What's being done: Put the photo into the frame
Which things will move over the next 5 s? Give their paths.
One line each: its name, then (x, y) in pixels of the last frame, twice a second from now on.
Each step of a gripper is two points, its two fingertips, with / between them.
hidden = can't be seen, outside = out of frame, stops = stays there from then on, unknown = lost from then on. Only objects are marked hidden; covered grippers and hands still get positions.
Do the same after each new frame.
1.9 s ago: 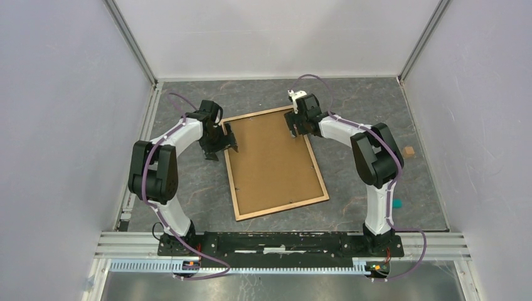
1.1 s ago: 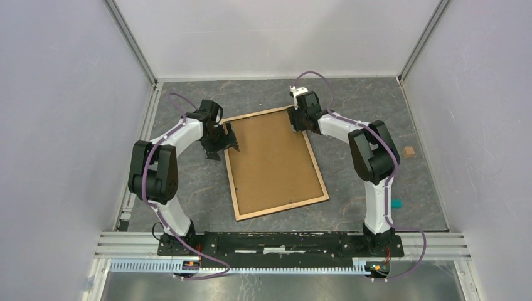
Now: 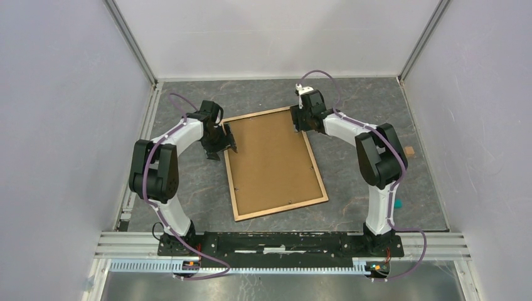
picture frame with photo: (270, 160) (267, 160) (259, 159) stops
robot's left gripper: (221, 159)/(236, 152) (228, 155)/(242, 146) (229, 127)/(247, 120) (208, 175)/(227, 167) (220, 190)/(238, 183) (221, 190)/(239, 182) (221, 190)/(239, 182) (222, 184)/(242, 177) (231, 165)/(251, 160) (258, 175)/(274, 172) (265, 182)/(283, 181)
robot's right gripper: (297, 127)/(310, 124) (297, 155)/(311, 153) (292, 167)/(309, 164) (283, 117)/(302, 112) (278, 118)/(294, 112) (280, 117)/(294, 112) (286, 114)/(287, 113) (283, 112)/(301, 105) (302, 145)/(323, 144) (292, 169)/(307, 173) (296, 169)/(304, 174)

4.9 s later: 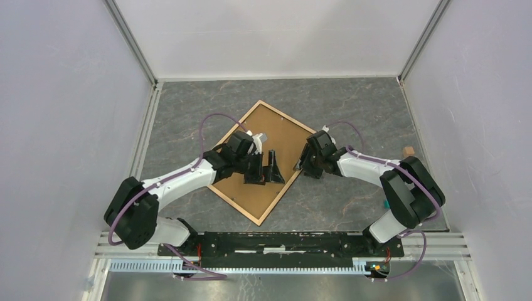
robot's left gripper: (266, 182)/(283, 181) (262, 175)/(281, 176) (264, 178)/(285, 184) (274, 185)/(295, 198) (273, 180)/(291, 196) (266, 184)/(282, 203) (261, 179)/(280, 195) (264, 182)/(282, 197) (264, 183)/(282, 198) (264, 178)/(282, 193) (286, 173)/(302, 190)
robot's right gripper: (295, 169)/(305, 174) (297, 170)/(302, 173) (301, 174)/(301, 174) (300, 177)/(300, 177) (294, 172)/(294, 172) (297, 160)/(310, 172) (295, 150)/(311, 158) (307, 155)/(319, 161) (311, 156)/(317, 160) (312, 158)/(312, 158) (313, 162)/(313, 162)

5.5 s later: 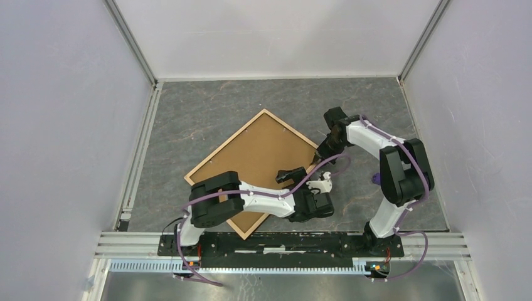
picture frame with photo: (254, 169) (253, 164) (257, 160) (270, 157) (268, 145) (285, 145) (313, 146) (325, 154) (324, 157) stops
robot's left gripper: (280, 171)/(291, 187) (281, 173)/(285, 181) (281, 169)/(283, 173) (294, 153)/(297, 158) (284, 118)/(289, 122) (286, 110)/(291, 112) (310, 106)/(313, 107) (314, 117)/(318, 118) (301, 114)/(311, 117) (275, 91)/(294, 95) (219, 88)/(242, 97)
robot's right gripper: (314, 166)/(314, 166) (313, 164)/(313, 164) (317, 134)/(331, 145) (368, 94)/(398, 100) (386, 96)/(419, 104) (377, 103)/(408, 110) (371, 107)/(401, 113) (367, 114)/(397, 118) (362, 116)/(391, 118) (359, 124)/(389, 123) (379, 122)/(413, 119)

